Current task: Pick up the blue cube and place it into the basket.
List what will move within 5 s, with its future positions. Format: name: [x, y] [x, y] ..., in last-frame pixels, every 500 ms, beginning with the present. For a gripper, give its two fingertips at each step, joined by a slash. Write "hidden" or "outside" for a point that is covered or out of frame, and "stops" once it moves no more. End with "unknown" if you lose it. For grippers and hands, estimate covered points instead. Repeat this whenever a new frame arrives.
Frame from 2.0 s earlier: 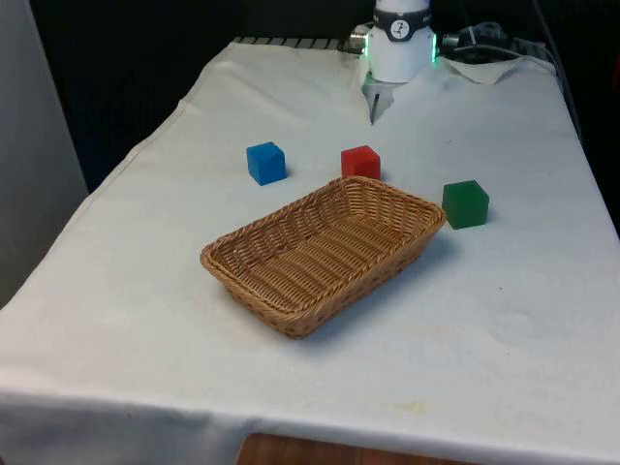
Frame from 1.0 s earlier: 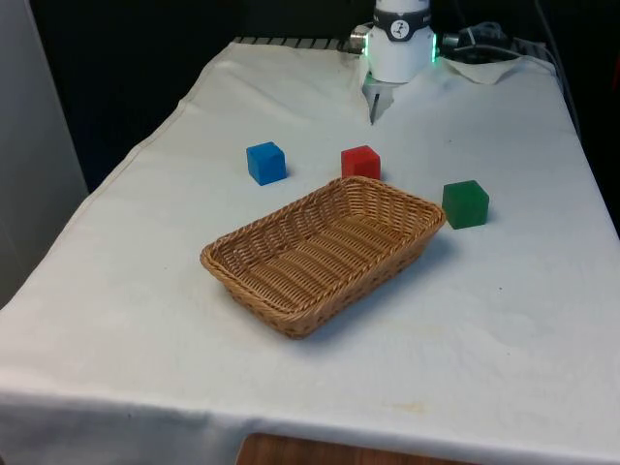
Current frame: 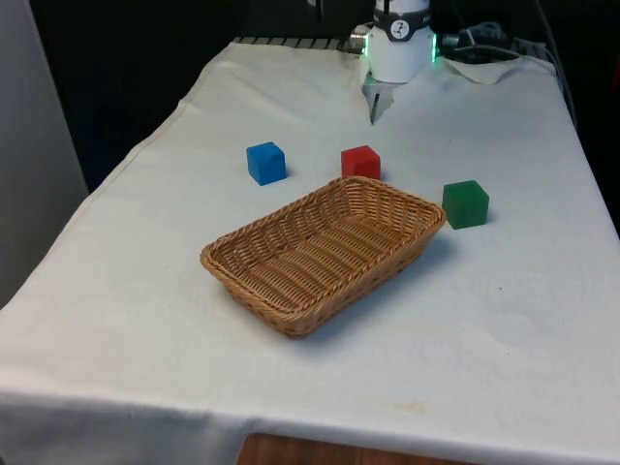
black two-finger gripper: [319, 21]/[387, 19] [296, 41]/[360, 39] [279, 55]/[342, 56] [263, 67]/[325, 68] [248, 79]/[308, 82] [245, 95]/[304, 97] [241, 112]/[300, 115] [243, 130]/[300, 129] [239, 140]/[295, 136] [236, 148]/[290, 143] [236, 158]/[289, 152]

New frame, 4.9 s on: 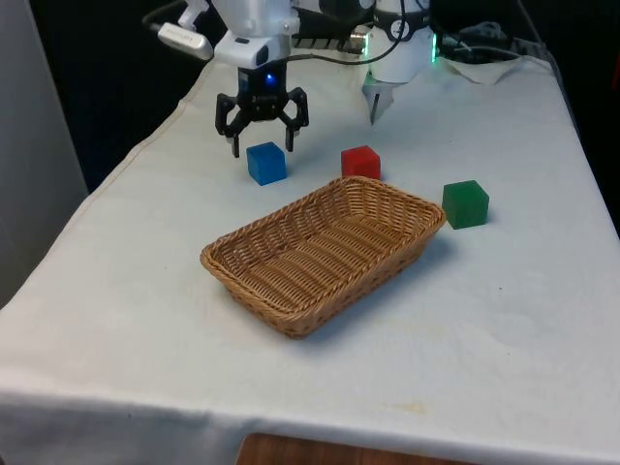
blue cube: [266, 164] [266, 164] [265, 164] [263, 164] [263, 155] [265, 158] [263, 153] [267, 155] [275, 158] [287, 172] [299, 192]
black two-finger gripper: [236, 157]/[290, 151] [236, 164]/[289, 157] [242, 165]/[283, 159] [247, 166]/[278, 161] [245, 158]/[279, 154] [247, 163]/[282, 158] [244, 158]/[281, 154] [247, 161]/[285, 155] [255, 164]/[294, 158] [266, 178]/[307, 172] [277, 199]/[319, 192]

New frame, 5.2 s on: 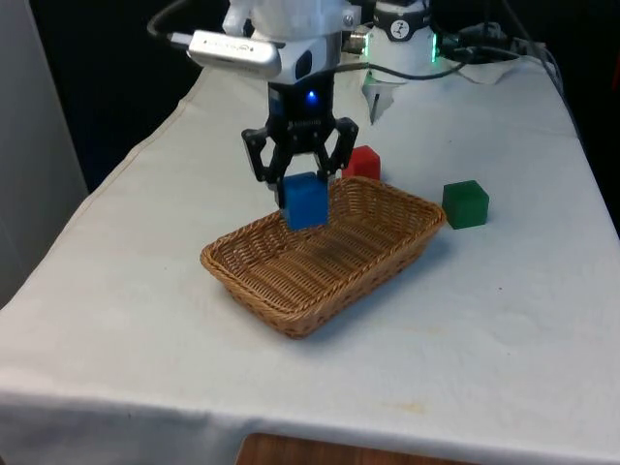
blue cube: [303, 201] [307, 231] [319, 241] [323, 245] stops
black two-finger gripper: [282, 207]/[324, 200] [285, 236]/[326, 229] [297, 248]/[338, 239] [295, 250]/[346, 240] [291, 249]/[353, 238] [288, 231]/[356, 220] [287, 202]/[358, 192] [284, 164]/[357, 155] [279, 121]/[355, 113] [273, 78]/[352, 73] [270, 42]/[351, 38]

